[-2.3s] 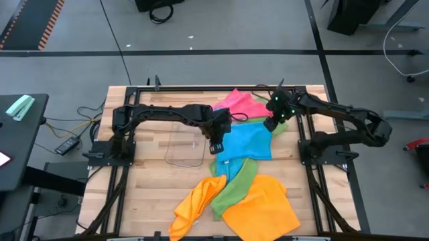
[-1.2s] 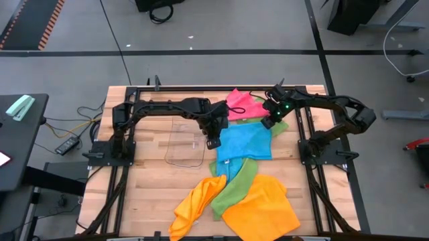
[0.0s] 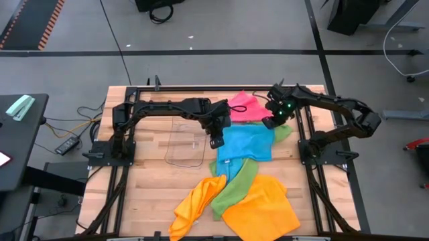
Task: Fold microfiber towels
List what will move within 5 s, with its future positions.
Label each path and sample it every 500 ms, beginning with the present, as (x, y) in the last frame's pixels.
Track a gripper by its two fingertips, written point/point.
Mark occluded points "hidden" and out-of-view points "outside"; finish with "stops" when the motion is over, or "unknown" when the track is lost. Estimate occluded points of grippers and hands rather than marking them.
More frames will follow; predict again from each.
robot's left gripper: (222, 140)/(222, 141) (225, 148)/(226, 153) (224, 151)/(226, 160) (221, 151)/(223, 161) (221, 152)/(223, 160) (221, 156)/(222, 156) (224, 153)/(224, 153) (229, 148)/(229, 148) (235, 146)/(235, 147) (236, 154)/(235, 155) (235, 149)/(235, 149)
robot's right gripper: (270, 129)/(271, 129) (270, 130)/(272, 129) (269, 127)/(273, 124) (268, 125)/(273, 123) (266, 130)/(270, 127) (266, 131)/(270, 128) (261, 137)/(264, 133) (255, 139)/(257, 135) (254, 148)/(254, 142) (252, 161)/(254, 152) (243, 162)/(247, 151)

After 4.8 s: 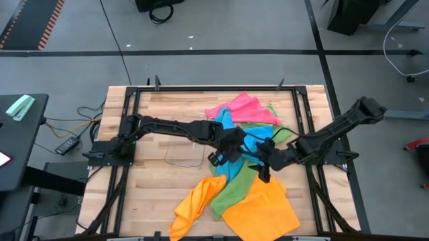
robot's left gripper: (237, 151)/(236, 152) (235, 147)/(234, 148) (236, 147)/(235, 148) (235, 147)/(235, 148) (219, 145)/(217, 150) (223, 140)/(220, 147) (222, 143)/(219, 149) (222, 142)/(220, 147) (222, 145)/(222, 146) (224, 142)/(223, 142) (226, 138)/(226, 138)
robot's right gripper: (248, 167)/(251, 156) (239, 157)/(244, 146) (235, 154)/(240, 144) (236, 149)/(239, 144) (237, 150)/(237, 149) (241, 147)/(242, 146) (242, 147)/(243, 146) (242, 148)/(243, 146) (242, 148)/(243, 146) (240, 155)/(241, 153) (238, 160)/(239, 158)

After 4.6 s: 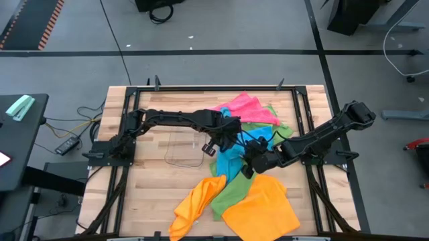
blue microfiber towel: (245, 145) (242, 147) (239, 150) (235, 154) (232, 157) (233, 158) (237, 160) (239, 162) stops
robot's left gripper: (224, 141)/(224, 141) (227, 137)/(227, 138) (221, 136)/(221, 136) (218, 139)/(217, 139) (216, 144)/(216, 144) (216, 144)/(216, 144) (224, 142)/(223, 143) (237, 146)/(237, 146) (242, 147)/(241, 148) (246, 148)/(246, 149) (235, 143)/(235, 144)
robot's right gripper: (240, 156)/(240, 155) (237, 159)/(238, 158) (234, 158)/(234, 157) (228, 161)/(228, 159) (220, 166)/(220, 165) (220, 166)/(221, 165) (227, 175)/(228, 173) (242, 179)/(243, 177) (244, 180)/(245, 178) (248, 187)/(252, 179) (257, 170)/(262, 161)

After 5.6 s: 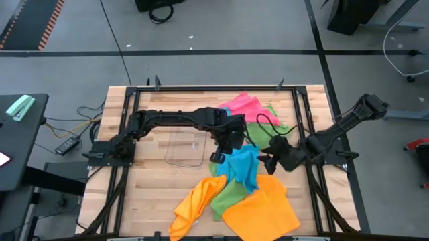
robot's left gripper: (231, 153)/(231, 155) (230, 154)/(229, 155) (228, 150)/(228, 151) (227, 148)/(227, 149) (225, 148)/(225, 149) (230, 153)/(228, 157) (237, 157)/(233, 165) (236, 158)/(234, 166) (234, 162)/(232, 167) (231, 163)/(231, 164) (226, 168)/(226, 168)
robot's right gripper: (257, 157)/(261, 151) (251, 156)/(256, 149) (247, 156)/(253, 151) (244, 160)/(249, 155) (246, 158)/(247, 157) (251, 160)/(251, 160) stops

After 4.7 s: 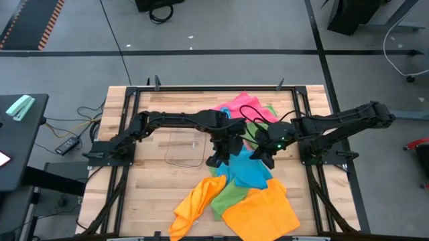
blue microfiber towel: (245, 167) (239, 169) (237, 169) (238, 168) (238, 166) (237, 161) (236, 156) (235, 151) (236, 143) (238, 141) (239, 138)
robot's left gripper: (227, 165)/(227, 166) (225, 167)/(225, 168) (223, 163)/(223, 163) (223, 164)/(223, 165) (226, 158)/(226, 159) (231, 150)/(231, 150) (235, 147)/(235, 147) (239, 145)/(240, 145) (241, 132)/(241, 132) (239, 134)/(238, 135) (240, 128)/(240, 129)
robot's right gripper: (250, 158)/(250, 158) (247, 160)/(247, 160) (243, 156)/(243, 156) (246, 155)/(247, 150) (244, 159)/(245, 152) (243, 163)/(246, 155) (236, 155)/(243, 147) (235, 152)/(242, 145) (241, 152)/(246, 146) (250, 153)/(252, 150) (257, 144)/(258, 142)

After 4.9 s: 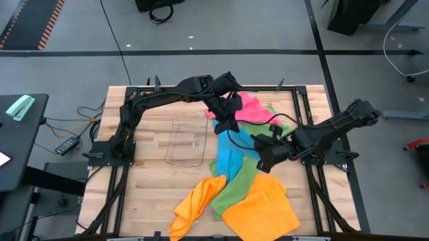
blue microfiber towel: (240, 139) (236, 132) (232, 147) (233, 167) (235, 177) stops
robot's left gripper: (239, 131)/(239, 132) (238, 118)/(238, 118) (227, 148)/(227, 149) (222, 171)/(221, 174) (219, 173)/(217, 178) (215, 174)/(215, 176) (218, 167)/(218, 169) (228, 170)/(228, 171) (230, 188)/(230, 189) (222, 206)/(222, 206) (221, 199)/(221, 201)
robot's right gripper: (257, 148)/(257, 145) (255, 135)/(255, 133) (245, 158)/(245, 156) (246, 182)/(245, 176) (251, 191)/(250, 182) (260, 186)/(259, 179) (265, 183)/(264, 176) (259, 177)/(258, 170) (248, 172)/(248, 164) (244, 171)/(243, 163) (246, 173)/(244, 167)

